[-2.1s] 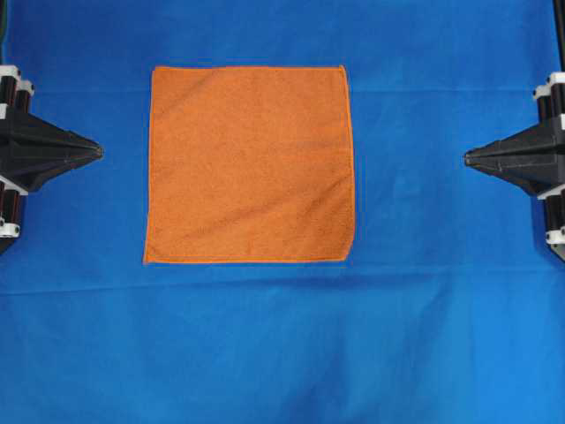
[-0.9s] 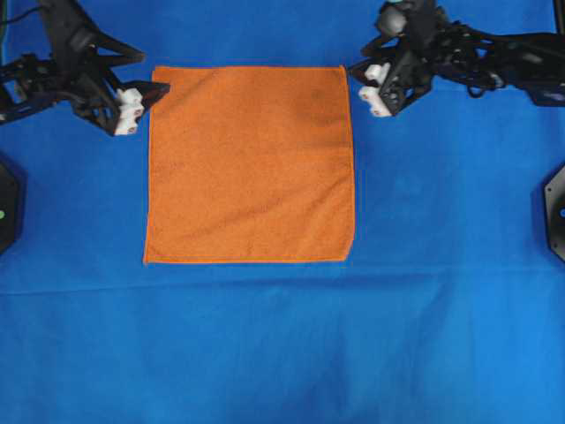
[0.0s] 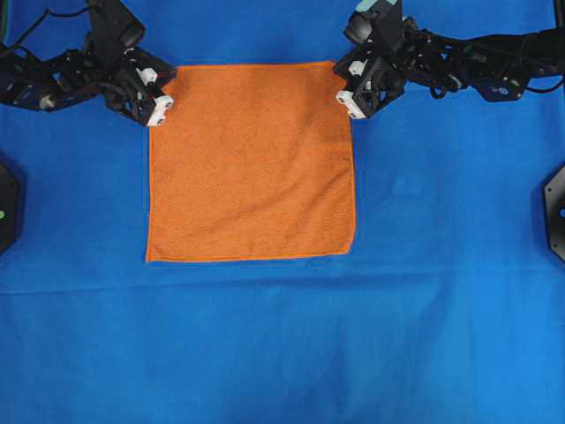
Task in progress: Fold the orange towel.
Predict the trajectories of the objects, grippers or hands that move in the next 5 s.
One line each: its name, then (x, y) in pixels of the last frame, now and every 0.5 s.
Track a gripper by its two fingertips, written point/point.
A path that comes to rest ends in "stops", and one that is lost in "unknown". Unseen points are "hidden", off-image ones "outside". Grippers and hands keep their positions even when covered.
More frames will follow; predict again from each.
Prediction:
orange towel: (252, 162) (252, 162) (253, 167) (252, 196) (251, 209) (251, 209) (251, 209) (251, 209) (251, 208) (251, 203) (251, 198)
robot's left gripper: (173, 71)/(176, 74) (173, 59)/(175, 61) (173, 94)/(175, 97) (167, 192)/(168, 195) (160, 249)/(161, 253) (166, 230)/(168, 250) (161, 215)/(164, 258) (159, 158)/(167, 199) (160, 148)/(171, 186) (157, 159)/(163, 178) (159, 168)/(160, 172)
robot's right gripper: (333, 72)/(342, 61) (334, 66)/(343, 55) (331, 85)/(338, 73) (335, 183)/(340, 168) (342, 241)/(345, 225) (342, 235)/(345, 219) (341, 256)/(348, 206) (339, 193)/(353, 145) (338, 181)/(355, 138) (337, 175)/(348, 144) (339, 171)/(344, 156)

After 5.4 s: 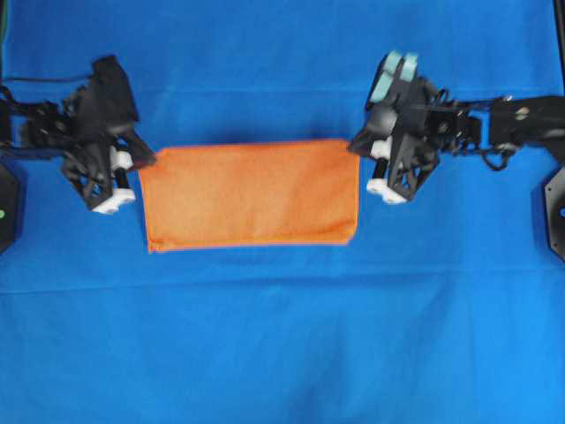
orange towel: (252, 194) (258, 181) (285, 158) (320, 148) (350, 149) (380, 150) (364, 152) (335, 162) (332, 165) (320, 166) (316, 170)
robot's left gripper: (153, 158)/(154, 162) (147, 156)/(148, 160) (201, 191)/(201, 196) (307, 230)/(306, 235) (346, 234)/(345, 239) (412, 241)/(411, 246) (377, 243)/(377, 248) (313, 249)/(313, 253) (316, 236)/(310, 279) (278, 219)/(269, 277) (218, 160)/(215, 222)
robot's right gripper: (345, 155)/(351, 139) (351, 151)/(356, 134) (351, 109)/(357, 92) (332, 37)/(340, 19) (307, 19)/(315, 1) (361, 29)/(370, 11) (347, 40)/(355, 23) (301, 55)/(307, 38) (302, 80)/(318, 32) (312, 85)/(329, 33) (367, 118)/(384, 62)

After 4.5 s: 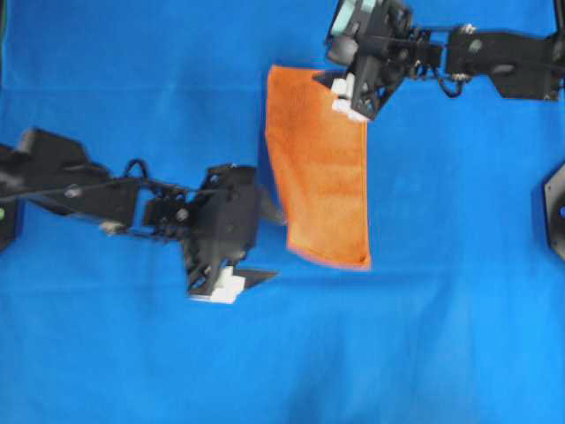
orange towel: (320, 166) (316, 170) (316, 170) (316, 170) (316, 170) (316, 170) (317, 164) (315, 159) (315, 166) (315, 192) (315, 208)
robot's left gripper: (282, 220)/(274, 278) (221, 164)/(217, 226) (184, 122)/(188, 183) (189, 119)/(195, 178) (245, 56)/(264, 104) (262, 52)/(283, 90) (278, 73)/(280, 76) (279, 60)/(280, 64) (280, 69)/(281, 73) (272, 150)/(273, 155) (271, 220)/(271, 224)
robot's right gripper: (310, 86)/(328, 34) (363, 114)/(380, 58) (406, 151)/(417, 95) (404, 144)/(417, 89) (362, 89)/(387, 46) (351, 98)/(376, 61) (357, 89)/(366, 77) (357, 79)/(366, 66) (359, 85)/(368, 72) (366, 154)/(372, 138) (363, 215)/(366, 198)

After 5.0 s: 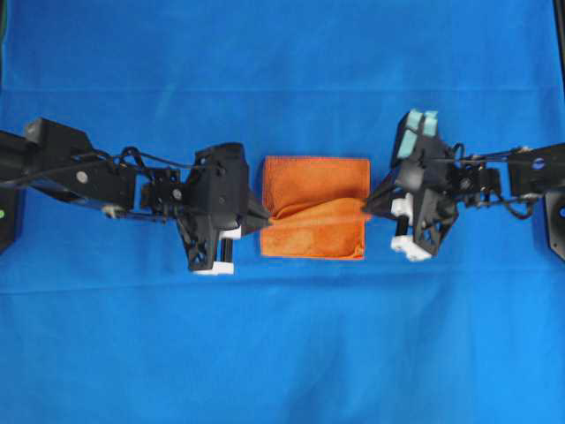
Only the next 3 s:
robot's left gripper: (271, 220)/(271, 224) (272, 223)/(272, 236) (261, 203)/(259, 247) (188, 177)/(183, 228) (102, 148)/(97, 200) (83, 149)/(80, 198) (83, 149)/(80, 199)
robot's right gripper: (363, 215)/(366, 198) (360, 229)/(365, 209) (353, 254)/(361, 204) (410, 219)/(413, 161) (475, 199)/(478, 138) (478, 190)/(483, 134) (478, 190)/(483, 134)

